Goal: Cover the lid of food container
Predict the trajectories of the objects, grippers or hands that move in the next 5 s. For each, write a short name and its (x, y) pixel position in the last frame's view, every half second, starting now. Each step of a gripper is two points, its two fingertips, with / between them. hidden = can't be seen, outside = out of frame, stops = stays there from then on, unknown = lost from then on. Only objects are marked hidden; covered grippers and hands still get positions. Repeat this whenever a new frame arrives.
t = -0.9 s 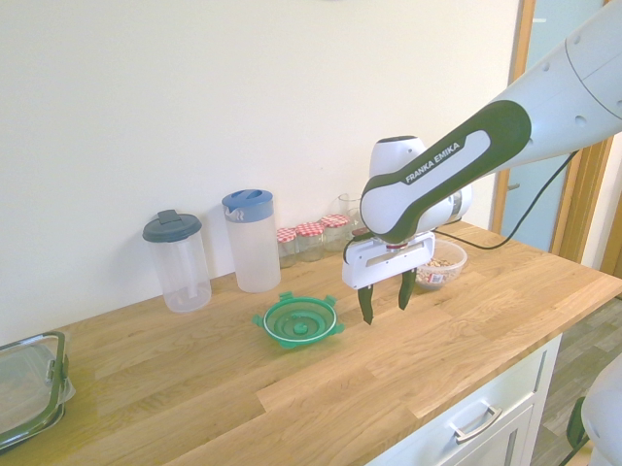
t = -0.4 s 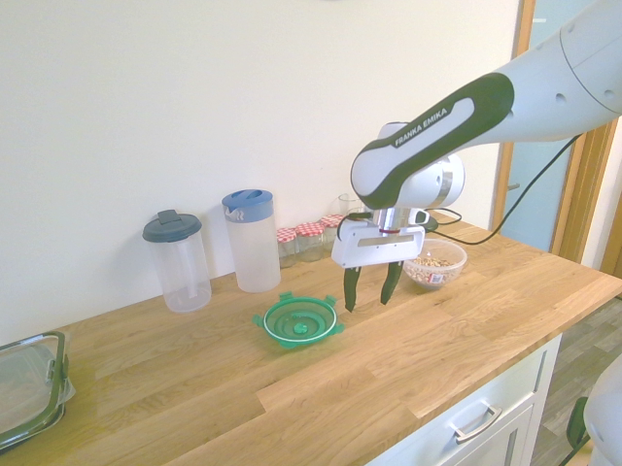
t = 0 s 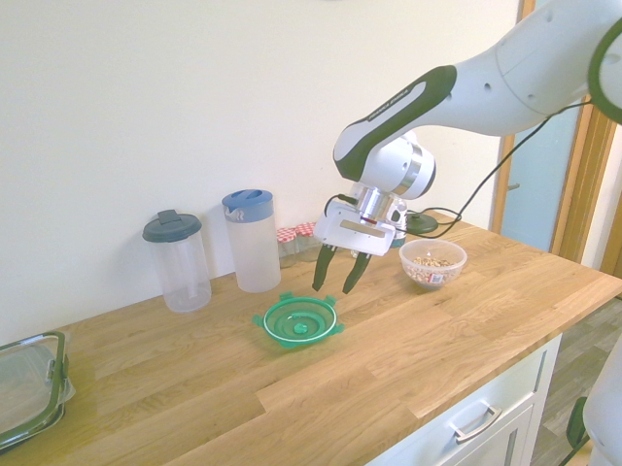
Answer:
green plastic lid: (299, 321) (299, 321) (299, 321) (299, 322) (298, 322) (301, 323) (304, 324) (322, 304) (400, 242) (439, 190) (447, 182)
robot gripper: (316, 290)/(345, 293) (309, 281)/(336, 285) (306, 294)/(333, 300) (303, 305)/(331, 314) (302, 312)/(331, 320) (310, 322)/(327, 327) (317, 333)/(322, 334) (340, 307)/(345, 305) (416, 236)/(421, 233) (449, 180)/(452, 176) (454, 170)/(456, 166)

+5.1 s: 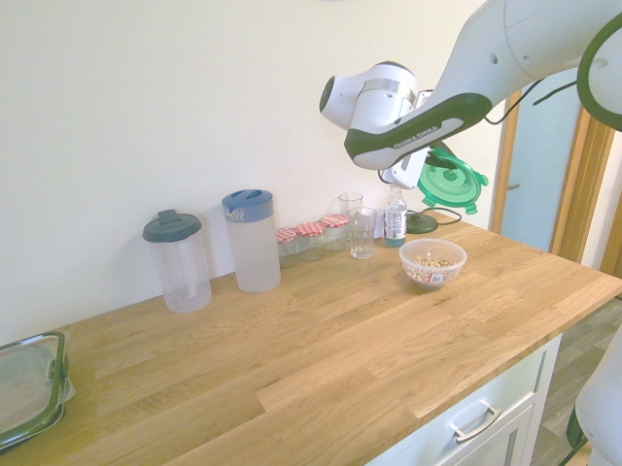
green plastic lid: (448, 182) (446, 195) (446, 214) (445, 225) (443, 230) (442, 233) (442, 236) (439, 239) (436, 243) (433, 253) (432, 253)
robot gripper: (454, 169)/(456, 165) (447, 187)/(449, 183) (445, 209)/(447, 204) (443, 223)/(445, 218) (441, 229)/(443, 224) (440, 232)/(442, 227) (440, 235)/(442, 230) (437, 239)/(439, 233) (434, 243)/(436, 237) (425, 263)/(437, 236) (426, 266)/(442, 230)

